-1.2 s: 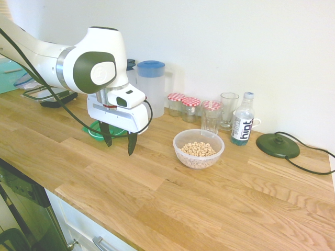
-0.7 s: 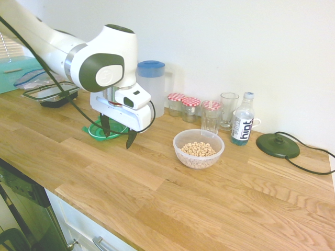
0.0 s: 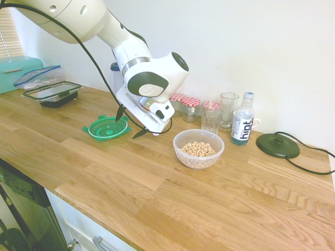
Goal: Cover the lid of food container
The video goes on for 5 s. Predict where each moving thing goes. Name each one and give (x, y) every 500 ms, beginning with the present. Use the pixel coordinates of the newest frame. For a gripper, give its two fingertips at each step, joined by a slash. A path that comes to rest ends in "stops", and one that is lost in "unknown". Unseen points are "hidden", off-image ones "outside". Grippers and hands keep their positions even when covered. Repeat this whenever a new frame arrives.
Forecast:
green plastic lid: (108, 129) (108, 129) (108, 129) (107, 128) (106, 128) (105, 128) (104, 129) (101, 116) (134, 102) (170, 88) (198, 101)
gripper: (134, 137)/(119, 122) (131, 138)/(118, 122) (124, 135)/(113, 119) (121, 135)/(111, 119) (117, 137)/(109, 123) (115, 139)/(111, 131) (114, 137)/(113, 136) (115, 121)/(114, 120) (137, 85)/(136, 85) (177, 70)/(176, 70) (203, 78)/(202, 79)

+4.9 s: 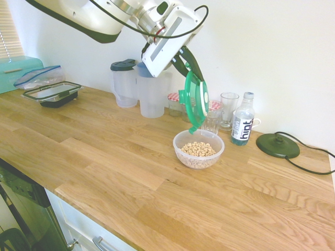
green plastic lid: (195, 99) (207, 106) (211, 116) (203, 125) (203, 128) (201, 130) (199, 132) (195, 132) (190, 135) (188, 138) (188, 140)
clear bowl of cereal: (198, 149) (198, 149) (198, 149) (198, 149) (198, 149) (196, 148) (194, 148) (190, 148) stops
gripper: (199, 78)/(198, 79) (204, 82)/(203, 83) (204, 95)/(204, 96) (194, 103)/(194, 105) (193, 107)/(193, 108) (193, 109)/(193, 110) (191, 111)/(191, 112) (185, 112)/(185, 113) (173, 114)/(172, 122) (154, 107)/(146, 118) (137, 123)/(121, 127)

